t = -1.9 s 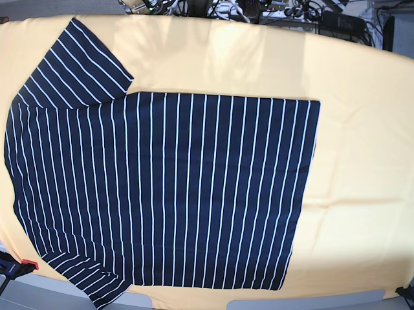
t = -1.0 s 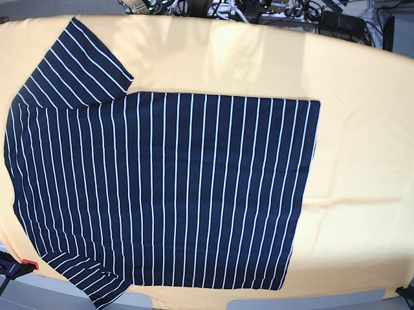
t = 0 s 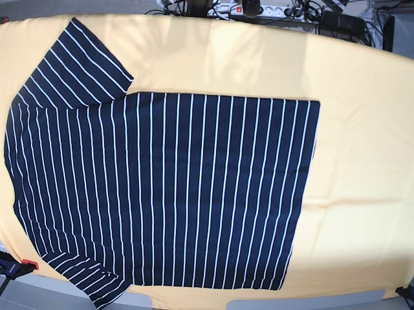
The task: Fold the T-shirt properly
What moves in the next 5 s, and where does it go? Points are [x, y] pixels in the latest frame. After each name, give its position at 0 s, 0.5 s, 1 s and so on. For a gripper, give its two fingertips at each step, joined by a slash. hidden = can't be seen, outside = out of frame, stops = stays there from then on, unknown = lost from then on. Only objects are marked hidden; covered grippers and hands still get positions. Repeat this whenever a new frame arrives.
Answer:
robot's left gripper: outside outside outside outside [340, 40]/[339, 40] [337, 94]/[337, 93] [327, 104]/[324, 80] [316, 110]/[317, 88] [292, 112]/[292, 110] [294, 117]/[294, 115] [295, 117]/[295, 115]
robot's right gripper: outside outside outside outside [74, 16]/[73, 16] [51, 61]/[50, 62] [63, 69]/[62, 70] [63, 69]/[62, 69] [73, 61]/[70, 63] [108, 32]/[91, 48] [75, 52]/[74, 53]

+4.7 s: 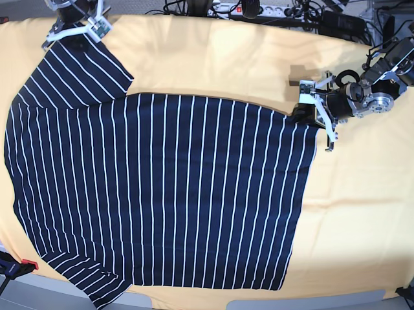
navy striped T-shirt: [151, 180] [156, 170] [161, 159] [165, 148] [168, 137] [168, 136] [168, 140] [168, 146] [168, 159] [168, 169] [168, 172]
robot's left gripper: [294, 117]/[294, 116] [298, 112]/[298, 110] [314, 77]/[314, 75] [311, 50]/[312, 48] [321, 34]/[322, 33] [313, 27]/[314, 26] [321, 52]/[322, 51] [304, 84]/[305, 82] [296, 113]/[297, 112] [297, 147]/[297, 146] [303, 162]/[303, 161]
robot's right gripper: [100, 35]/[83, 50] [66, 53]/[65, 55] [62, 16]/[61, 18] [53, 2]/[52, 4] outside [42, 14]/[41, 15] [27, 45]/[26, 46] [48, 102]/[46, 103] [49, 131]/[48, 132] [60, 155]/[58, 156] [50, 168]/[49, 169]

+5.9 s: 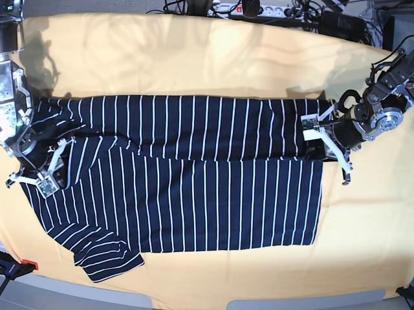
robot's left gripper: [306, 164]/[306, 162] [309, 148]/[309, 132] [307, 103]/[313, 79] [309, 117]/[314, 95] [312, 132]/[316, 109] [318, 132]/[321, 108] [317, 119]/[323, 97] [312, 128]/[317, 106] [305, 130]/[310, 107] [312, 120]/[312, 119] [325, 120]/[325, 118]
robot's right gripper: [66, 187]/[57, 192] [69, 167]/[55, 183] [36, 183]/[20, 199] [23, 177]/[7, 191] [24, 175]/[7, 188] [24, 175]/[7, 188] [23, 176]/[6, 189] [24, 173]/[8, 187] [23, 170]/[7, 184] [34, 142]/[20, 158] [30, 89]/[18, 105]

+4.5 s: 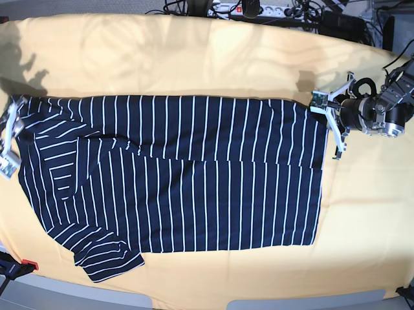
navy striped T-shirt: [168, 174] [169, 175] [169, 175] [169, 175] [169, 175] [169, 174] [169, 170] [170, 163] [169, 143] [167, 128] [166, 124]
robot's left gripper: [312, 120]/[312, 119] [325, 120]/[325, 118] [318, 118]/[318, 117] [318, 118]/[318, 117] [315, 117]/[315, 116] [323, 117]/[324, 116] [327, 109]/[327, 108] [332, 105]/[332, 104] [335, 83]/[335, 82] [330, 66]/[331, 64] [329, 77]/[336, 55]
robot's right gripper: [34, 142]/[20, 158] [30, 89]/[18, 105] [30, 93]/[18, 108] [24, 91]/[11, 105] [30, 97]/[17, 109] [16, 106]/[15, 108] [12, 103]/[11, 104] [13, 87]/[12, 89] [5, 60]/[4, 62] outside [6, 34]/outside

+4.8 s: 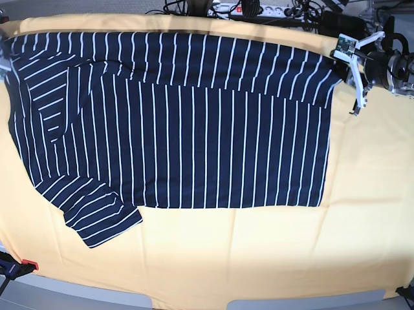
robot's left gripper: [328, 70]/[332, 57] [323, 104]/[326, 78] [363, 222]/[349, 205] [346, 211]/[334, 209] [304, 203]/[292, 202] [293, 199]/[292, 199] stops
robot's right gripper: [3, 31]/outside outside outside outside outside outside outside [34, 205]/[21, 202] [41, 195]/[26, 190] [56, 194]/[42, 189] [47, 190]/[46, 189]

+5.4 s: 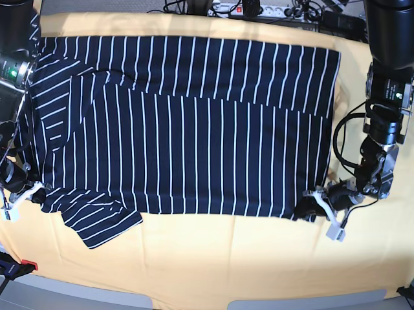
navy striped T-shirt: [167, 129] [168, 137] [167, 131] [166, 124] [165, 118] [163, 110] [164, 107] stops
robot's left gripper: [300, 216]/[299, 216] [296, 225]/[295, 225] [283, 215]/[282, 215] [284, 187]/[283, 186] [300, 179]/[299, 179] [308, 166]/[308, 165] [311, 129]/[311, 129] [317, 126]/[308, 114] [315, 129]/[307, 117] stops
robot's right gripper: [44, 206]/[42, 206] [42, 213]/[40, 212] [46, 203]/[44, 203] [42, 183]/[40, 183] [36, 174]/[34, 174] [30, 164]/[29, 164] [32, 157]/[30, 157] [30, 191]/[18, 193] [66, 179]/[50, 180] [80, 182]/[76, 183] [93, 170]/[92, 171]

